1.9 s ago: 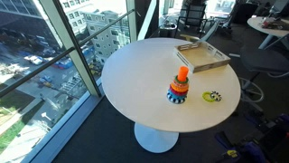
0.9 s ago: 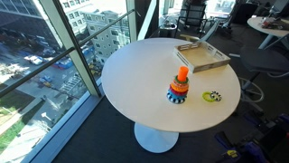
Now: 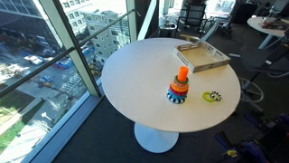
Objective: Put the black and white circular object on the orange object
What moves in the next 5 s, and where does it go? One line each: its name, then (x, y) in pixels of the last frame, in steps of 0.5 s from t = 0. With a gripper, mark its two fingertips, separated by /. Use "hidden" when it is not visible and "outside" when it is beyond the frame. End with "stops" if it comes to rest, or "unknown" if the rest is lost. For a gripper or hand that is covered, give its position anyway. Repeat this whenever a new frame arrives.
black and white ring: (216, 96) (216, 96) (216, 96) (216, 96) (216, 96) (216, 96) (216, 96) (216, 96) (217, 96) (218, 93) (219, 91)
gripper: (275, 61)/(264, 68) (258, 71)/(246, 78) (252, 72)/(240, 79) (249, 80)/(236, 85) (237, 85)/(225, 90) (228, 88)/(217, 93) (225, 91)/(214, 95) (224, 94)/(213, 98) (220, 95)/(213, 98) (220, 95)/(213, 98) (222, 93)/(215, 96)

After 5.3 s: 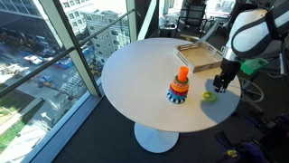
black and white ring: (219, 89) (221, 78) (219, 71) (212, 68) (203, 67) (194, 65) (187, 66) (184, 68) stops
gripper: (224, 89)/(217, 92) (226, 77)/(219, 81) (225, 68)/(218, 73) (215, 66)/(209, 72) (206, 63)/(200, 70) (199, 62)/(191, 68) (192, 63)/(184, 68) (187, 64)/(180, 70) (187, 65)/(180, 71) (189, 66)/(181, 72) (191, 66)/(184, 72)

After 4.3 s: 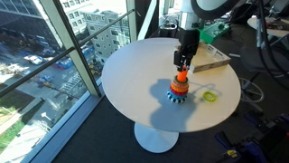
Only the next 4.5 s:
black and white ring: (183, 68) (184, 69) (186, 70) (186, 72) (183, 76) (182, 78) stops
gripper: (188, 66)/(180, 71) (190, 66)/(183, 72) (192, 66)/(185, 73) (192, 69)/(185, 75) (194, 70)/(184, 80) (202, 71)/(191, 81) (210, 64)/(198, 74) (226, 59)/(212, 67) (249, 50)/(232, 57) (257, 45)/(239, 51)

